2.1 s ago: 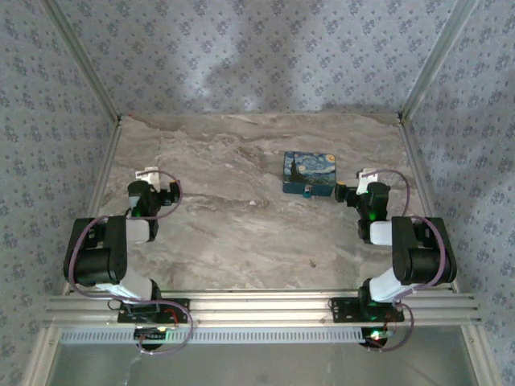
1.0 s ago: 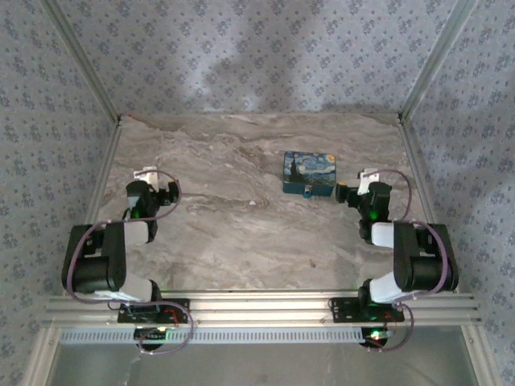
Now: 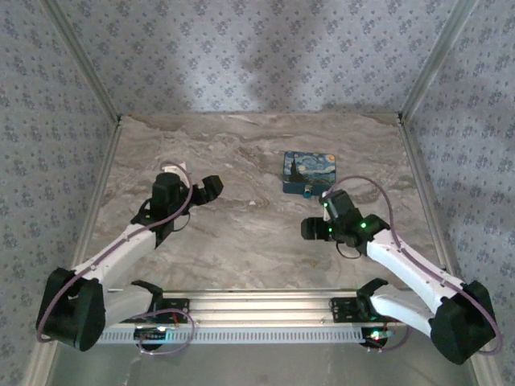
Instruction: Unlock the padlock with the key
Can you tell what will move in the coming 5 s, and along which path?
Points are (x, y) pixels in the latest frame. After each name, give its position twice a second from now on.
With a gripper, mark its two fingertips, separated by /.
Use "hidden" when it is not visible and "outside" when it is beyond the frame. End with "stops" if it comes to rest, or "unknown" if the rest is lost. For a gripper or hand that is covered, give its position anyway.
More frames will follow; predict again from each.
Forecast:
robot's left gripper: (198, 187)/(219, 179) (203, 191)/(224, 184) (202, 192)/(223, 184) (202, 192)/(223, 184) (201, 194)/(222, 186) (211, 189)/(228, 178) (231, 184)/(242, 179) (254, 186)/(262, 186) (258, 190)/(267, 187) (257, 193)/(262, 182) (262, 194)/(263, 176)
robot's right gripper: (306, 228)/(327, 228) (309, 260)/(324, 258) (309, 265)/(318, 263) (310, 265)/(315, 264) (314, 263)/(315, 263) (304, 236)/(304, 236) (281, 207)/(281, 206) (272, 207)/(272, 206) (273, 205)/(273, 205) (277, 194)/(277, 194) (266, 191)/(266, 191)

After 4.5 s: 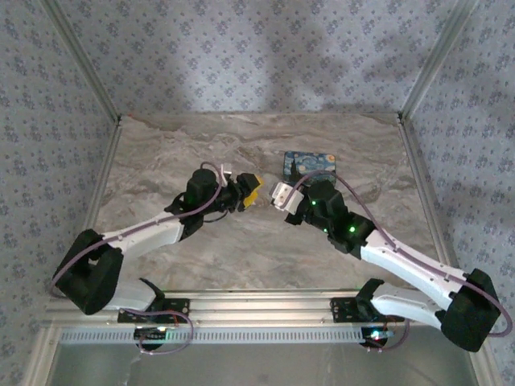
robot's left gripper: (257, 193)/(262, 182) (262, 194)/(263, 176) (266, 195)/(267, 177) (266, 191)/(266, 177) (265, 189)/(266, 179) (265, 187)/(265, 182) (265, 185)/(265, 184) (260, 167)/(260, 167) (263, 152)/(263, 152) stops
robot's right gripper: (277, 194)/(277, 193) (266, 191)/(266, 191) (259, 192)/(260, 192) (259, 192)/(260, 192) (262, 193)/(262, 192) (263, 194)/(263, 193) (264, 193)/(264, 193) (280, 183)/(292, 173) (272, 169)/(277, 164) (264, 165)/(266, 162) (263, 163)/(263, 163)

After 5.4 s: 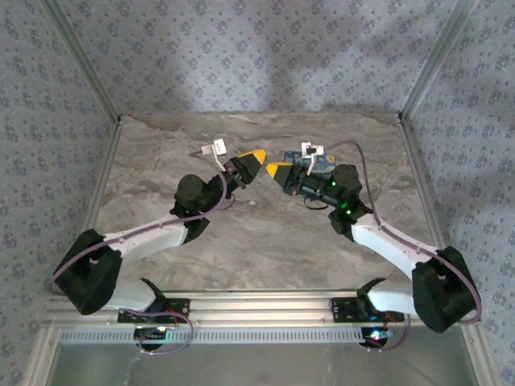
small metal key: (265, 166) (282, 174) (299, 181) (300, 180) (301, 179) (301, 181) (292, 186) (278, 188) (271, 184) stops
blue Starry Night tin box: (309, 173) (309, 173) (309, 173) (309, 173) (308, 174) (293, 182) (272, 184) (266, 186) stops
small blue padlock: hidden hidden hidden hidden hidden (289, 201) (263, 203) (253, 203) stops
robot's left gripper: (261, 151)/(264, 152) (243, 157)/(255, 153) (264, 171)/(279, 164) (277, 181)/(292, 173) (278, 183)/(290, 177) (259, 190)/(271, 183) (233, 187)/(246, 179) (221, 187)/(237, 181) (224, 199)/(241, 202) (232, 203)/(246, 209) (237, 205)/(249, 211)
robot's right gripper: (268, 166)/(268, 166) (288, 179)/(288, 178) (302, 186)/(303, 186) (304, 185)/(304, 185) (304, 184)/(305, 184) (303, 185)/(304, 185) (295, 190)/(295, 190) (279, 191)/(280, 191) (271, 184)/(271, 184) stops

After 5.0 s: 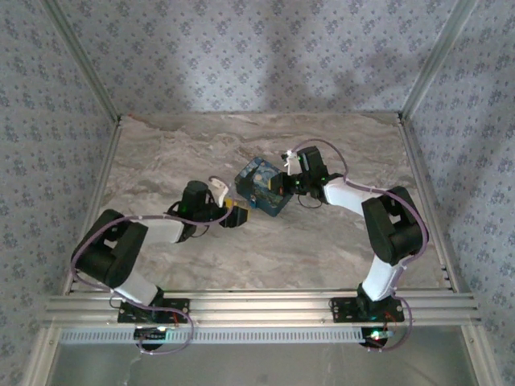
small metal key: (268, 183) (268, 183) (268, 183) (268, 183) (269, 184) (272, 185) (274, 187) (283, 196) (278, 220) (277, 217) (279, 213)
blue Starry Night tin box: (265, 186) (265, 186) (267, 186) (268, 185) (269, 185) (269, 186) (269, 187) (274, 184) (277, 185) stops
small blue padlock: (253, 203) hidden hidden hidden hidden hidden hidden hidden hidden hidden (278, 205)
robot's left gripper: (237, 205)/(249, 212) (245, 202)/(255, 209) (248, 200)/(258, 206) (252, 200)/(262, 205) (254, 201)/(262, 205) (258, 203)/(262, 206) (258, 206)/(262, 208) (263, 203)/(267, 204) (266, 204)/(270, 204) (269, 207)/(273, 206) (272, 206)/(276, 204)
robot's right gripper: (270, 185)/(270, 185) (270, 185)/(270, 185) (270, 185)/(270, 185) (270, 185)/(271, 185) (271, 185)/(271, 185) (271, 185)/(271, 185) (277, 188)/(278, 188) (285, 199)/(286, 199) (279, 223)/(280, 223) (278, 220)/(279, 220) (281, 216)/(281, 216)

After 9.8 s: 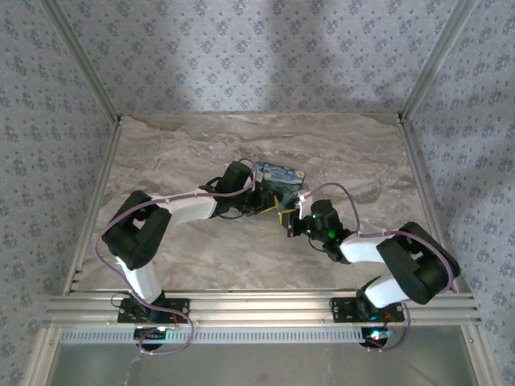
small metal key: (278, 211) (277, 209) (277, 206) (277, 203) (275, 204) (274, 209) (272, 208) stops
blue Starry Night tin box: (278, 185) (278, 185) (279, 184) (278, 181) (275, 179) (271, 179) stops
robot's left gripper: (273, 206)/(276, 205) (273, 206)/(276, 205) (274, 206)/(277, 204) (274, 200)/(277, 199) (273, 206)/(276, 204) (266, 212)/(276, 205) (262, 210)/(268, 202) (265, 210)/(269, 203) (265, 211)/(268, 204) (267, 206)/(269, 201) (268, 203)/(269, 201)
robot's right gripper: (281, 214)/(281, 214) (280, 213)/(280, 213) (279, 210)/(279, 210) (278, 203)/(278, 203) (277, 209)/(277, 209) (276, 210)/(277, 210) (274, 211)/(274, 212) (271, 211)/(271, 211) (271, 211)/(271, 211) stops

